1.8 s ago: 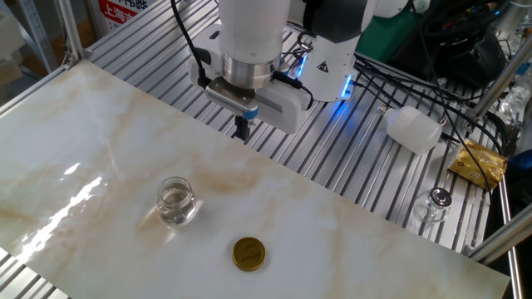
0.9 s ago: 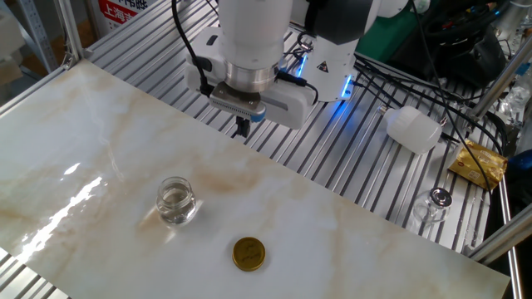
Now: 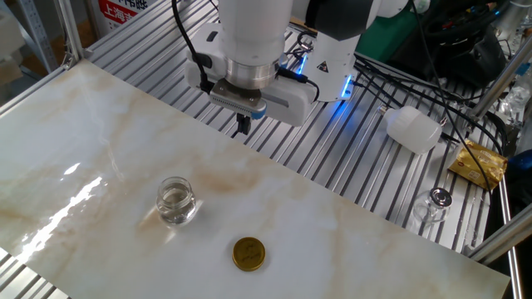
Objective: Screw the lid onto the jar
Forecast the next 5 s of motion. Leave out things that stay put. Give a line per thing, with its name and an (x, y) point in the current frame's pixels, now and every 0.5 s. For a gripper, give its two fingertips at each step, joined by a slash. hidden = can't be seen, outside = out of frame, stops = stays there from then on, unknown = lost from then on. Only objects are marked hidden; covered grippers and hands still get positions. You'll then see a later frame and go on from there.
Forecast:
gripper: (243, 131)/(243, 131) (243, 131)/(243, 131) (243, 131)/(243, 131) (246, 131)/(246, 131) (245, 137)/(245, 137) (244, 145)/(244, 145) (255, 147)/(255, 147) stops

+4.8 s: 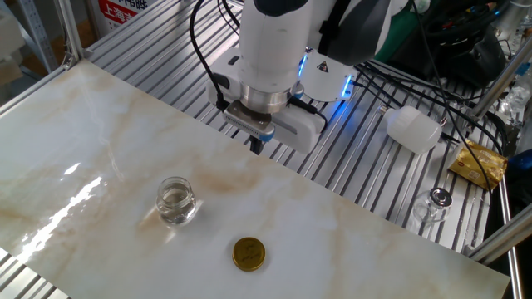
gripper: (256, 151)/(256, 151) (256, 151)/(256, 151) (257, 155)/(257, 155) (259, 165)/(259, 165) (260, 177)/(260, 177) (258, 181)/(258, 181) (252, 193)/(252, 193) (252, 194)/(252, 194) (252, 197)/(252, 197) (261, 208)/(261, 208) (270, 215)/(270, 215)

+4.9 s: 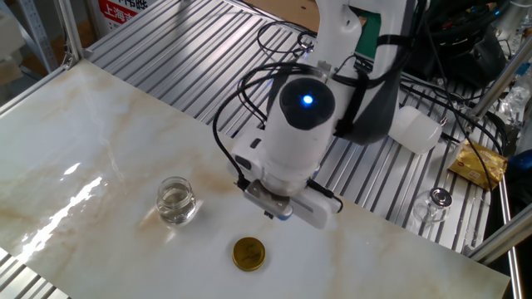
gripper: (269, 215)/(269, 215) (271, 221)/(271, 221) (274, 226)/(274, 226) (276, 229)/(276, 229) (276, 231)/(276, 231) (278, 233)/(278, 233) (279, 237)/(279, 237) (280, 239)/(280, 239) (279, 242)/(279, 242) (279, 243)/(279, 243) (278, 247)/(278, 247)

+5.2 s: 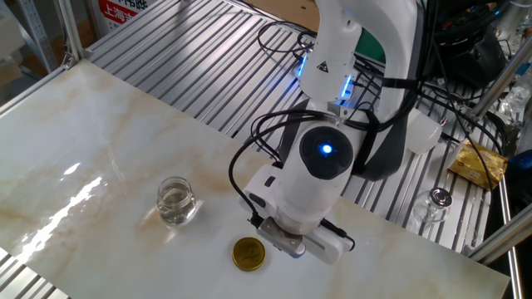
gripper: (278, 246)/(278, 246) (279, 245)/(279, 245) (273, 237)/(273, 237) (261, 241)/(261, 241) (250, 249)/(250, 249) (247, 251)/(247, 251) (249, 250)/(249, 250) (249, 250)/(249, 250) (249, 250)/(249, 250) (249, 250)/(249, 250) (232, 239)/(266, 260)

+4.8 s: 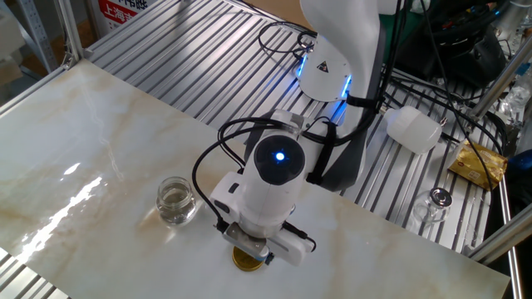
gripper: (236, 241)/(262, 258) (235, 229)/(269, 250) (241, 209)/(277, 230) (243, 205)/(279, 226) (242, 209)/(279, 229) (242, 218)/(278, 237) (239, 225)/(275, 244) (237, 230)/(272, 248) (236, 230)/(271, 249) (236, 234)/(271, 253) (235, 239)/(270, 258)

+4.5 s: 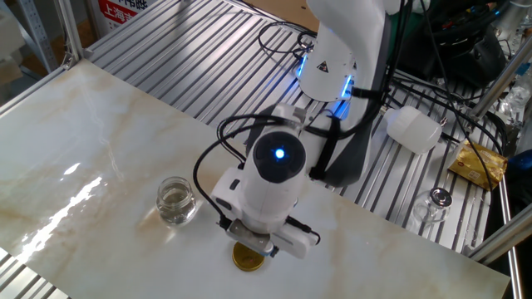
gripper: (236, 232)/(271, 251) (236, 237)/(270, 256) (234, 244)/(268, 263) (231, 245)/(265, 263) stops

